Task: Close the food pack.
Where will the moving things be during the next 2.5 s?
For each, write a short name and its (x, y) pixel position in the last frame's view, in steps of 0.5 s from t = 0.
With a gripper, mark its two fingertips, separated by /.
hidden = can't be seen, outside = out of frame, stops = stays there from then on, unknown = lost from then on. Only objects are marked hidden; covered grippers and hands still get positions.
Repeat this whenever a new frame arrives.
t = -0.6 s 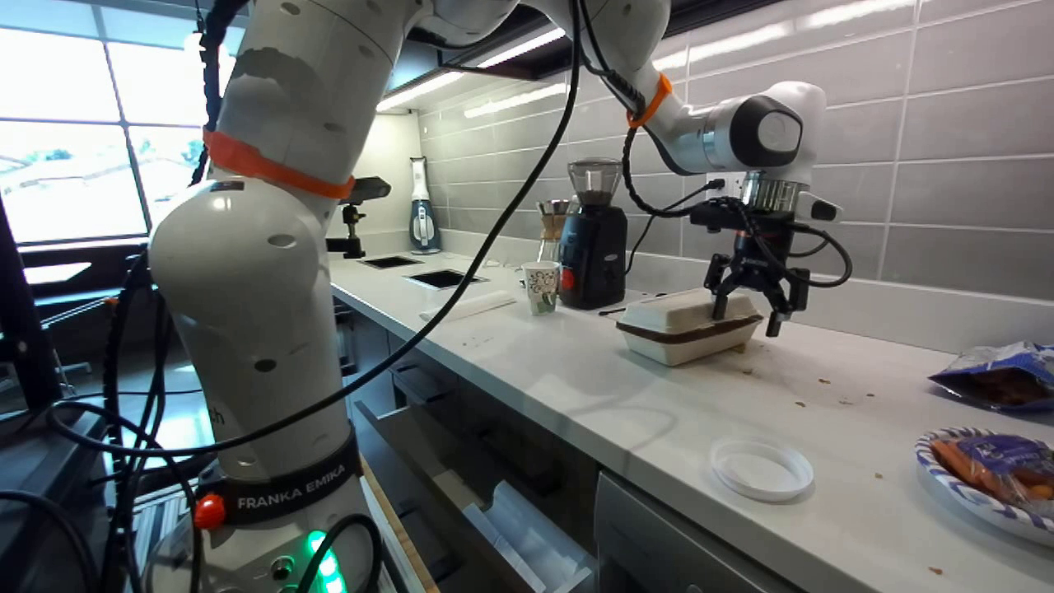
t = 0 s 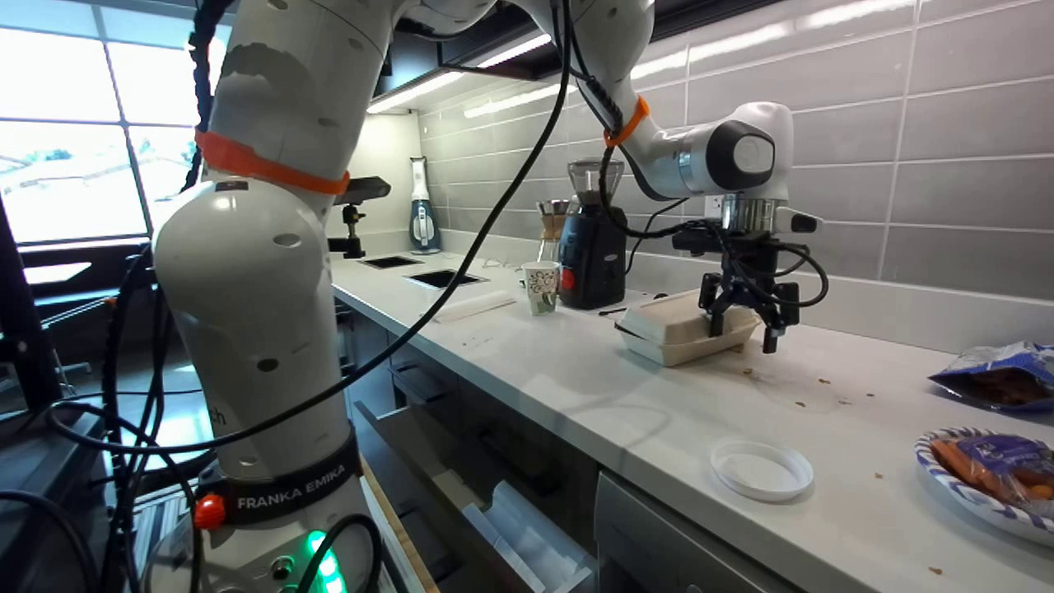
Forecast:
gripper: (767, 352)/(717, 339) (763, 332)/(714, 325) (760, 302)/(711, 297) (716, 255)/(668, 252) (692, 223)/(646, 222) (677, 208)/(631, 207)

